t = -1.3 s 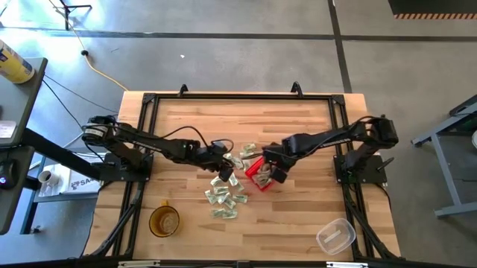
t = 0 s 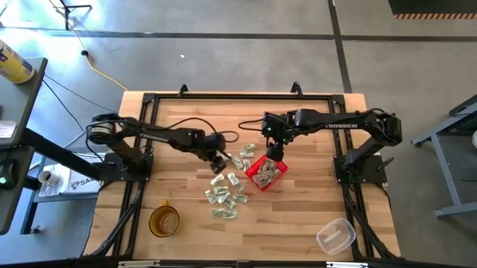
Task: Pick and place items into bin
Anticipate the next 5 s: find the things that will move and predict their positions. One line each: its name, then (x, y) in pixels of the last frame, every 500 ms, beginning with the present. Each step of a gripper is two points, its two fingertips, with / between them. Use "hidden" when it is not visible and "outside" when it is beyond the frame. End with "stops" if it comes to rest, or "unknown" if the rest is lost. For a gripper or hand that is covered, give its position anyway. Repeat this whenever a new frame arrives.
small pale green packet: (227, 156) hidden hidden hidden hidden (265, 167) stops
robot's left gripper: (216, 155)/(222, 164) (221, 156)/(224, 162) (238, 156)/(238, 157) (258, 175)/(259, 178) (233, 151)/(236, 159) (211, 163)/(214, 169) (203, 166)/(206, 171) (197, 163)/(201, 168) (196, 160)/(200, 166) (199, 159)/(203, 164) (205, 158)/(209, 164)
robot's right gripper: (270, 148)/(273, 139) (275, 149)/(278, 141) (297, 145)/(300, 140) (306, 144)/(309, 139) (301, 149)/(303, 143) (266, 144)/(268, 139) (253, 144)/(254, 138) (252, 148)/(252, 137) (253, 148)/(252, 144) (257, 141)/(257, 141) (275, 171)/(275, 167)

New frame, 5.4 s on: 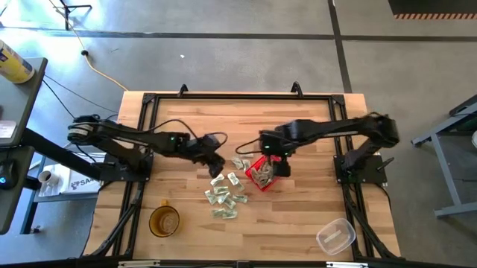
small pale green packet: (247, 155) (247, 155) hidden hidden hidden hidden hidden (268, 171) (268, 171) (268, 171) hidden
robot's left gripper: (221, 158)/(225, 163) (240, 147)/(242, 156) (243, 152)/(244, 160) (241, 153)/(241, 153) (263, 173)/(263, 175) (243, 162)/(245, 171) (249, 160)/(251, 165) (250, 155)/(251, 160) (248, 160)/(245, 167) (250, 162)/(244, 172) (247, 165)/(247, 165)
robot's right gripper: (275, 166)/(276, 152) (289, 166)/(296, 152) (290, 166)/(298, 152) (290, 164)/(298, 150) (290, 161)/(298, 147) (289, 161)/(297, 147) (287, 160)/(295, 146) (288, 159)/(296, 144) (288, 158)/(296, 144) (290, 162)/(298, 147) (291, 164)/(298, 150)

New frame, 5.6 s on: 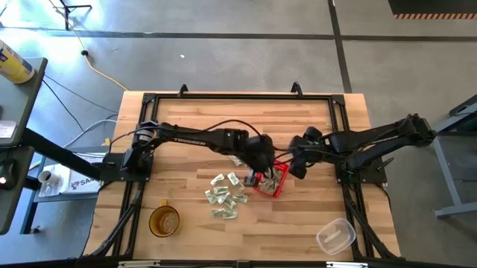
small pale green packet: (236, 160) hidden hidden hidden hidden hidden (274, 173) stops
robot's left gripper: (268, 171)/(268, 172) (264, 171)/(264, 179) (240, 152)/(237, 161) (240, 154)/(236, 162) (232, 157)/(231, 161) (264, 167)/(264, 167) (262, 164)/(261, 178) (224, 178)/(223, 191) (228, 177)/(226, 189) (228, 181)/(228, 188) (231, 176)/(231, 187)
robot's right gripper: (289, 160)/(295, 145) (297, 150)/(305, 136) (296, 149)/(304, 134) (299, 156)/(307, 142) (300, 154)/(308, 139) (313, 154)/(322, 140) (310, 159)/(318, 146) (291, 170)/(296, 155) (294, 171)/(299, 156) (290, 174)/(294, 158) (292, 174)/(296, 159)

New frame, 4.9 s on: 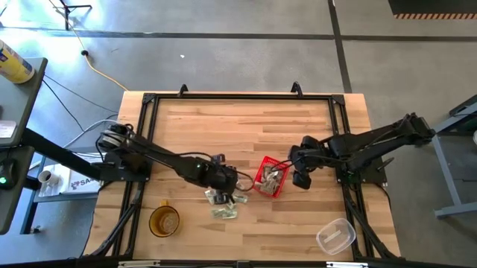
small pale green packet: (239, 186) (239, 186) (239, 186) (238, 185) (237, 185) hidden hidden hidden hidden (271, 172) (271, 172)
robot's left gripper: (230, 175)/(231, 185) (233, 172)/(232, 183) (235, 176)/(234, 181) (235, 174)/(235, 174) (269, 168)/(268, 171) (239, 169)/(241, 179) (239, 184)/(236, 194) (240, 180)/(239, 182) (270, 172)/(270, 172) (253, 164)/(253, 178) (241, 189)/(241, 203)
robot's right gripper: (291, 174)/(295, 158) (294, 173)/(298, 158) (294, 171)/(299, 156) (295, 169)/(299, 154) (300, 162)/(307, 147) (307, 160)/(315, 146) (303, 166)/(308, 150) (302, 165)/(308, 150) (302, 163)/(309, 148) (306, 164)/(313, 148) (306, 160)/(312, 144)

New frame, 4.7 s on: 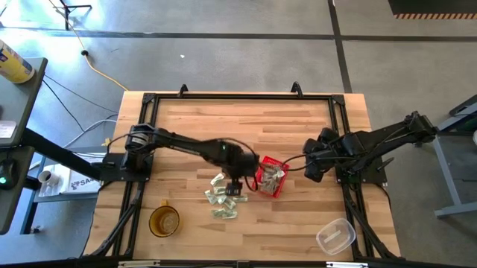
small pale green packet: (240, 198) hidden hidden hidden (271, 179) stops
small pale green packet: (217, 179) hidden (217, 179) (217, 179) (217, 179) hidden hidden (277, 170) stops
robot's left gripper: (240, 173)/(239, 187) (241, 193)/(241, 206) (242, 188)/(243, 189) (275, 172)/(275, 172) (236, 163)/(238, 178) (211, 171)/(217, 183) (216, 177)/(218, 183) (250, 166)/(250, 167) (274, 165)/(276, 175) (231, 173)/(231, 188) (221, 185)/(220, 196)
robot's right gripper: (306, 162)/(312, 146) (306, 160)/(312, 144) (307, 161)/(313, 145) (310, 159)/(317, 143) (310, 158)/(317, 143) (309, 156)/(316, 141) (309, 156)/(316, 141) (309, 157)/(317, 142) (315, 157)/(323, 142) stops

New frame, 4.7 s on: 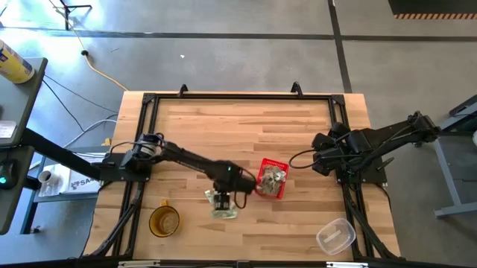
small pale green packet: hidden hidden (225, 185) (225, 185) (225, 185) hidden hidden hidden hidden (272, 186) (272, 186)
robot's left gripper: (222, 184)/(221, 197) (221, 185)/(221, 192) (236, 172)/(236, 172) (276, 170)/(277, 175) (236, 172)/(236, 184) (225, 178)/(224, 190) (230, 173)/(230, 180) (250, 159)/(250, 159) (275, 175)/(275, 183) (232, 183)/(231, 194) (234, 197)/(230, 205)

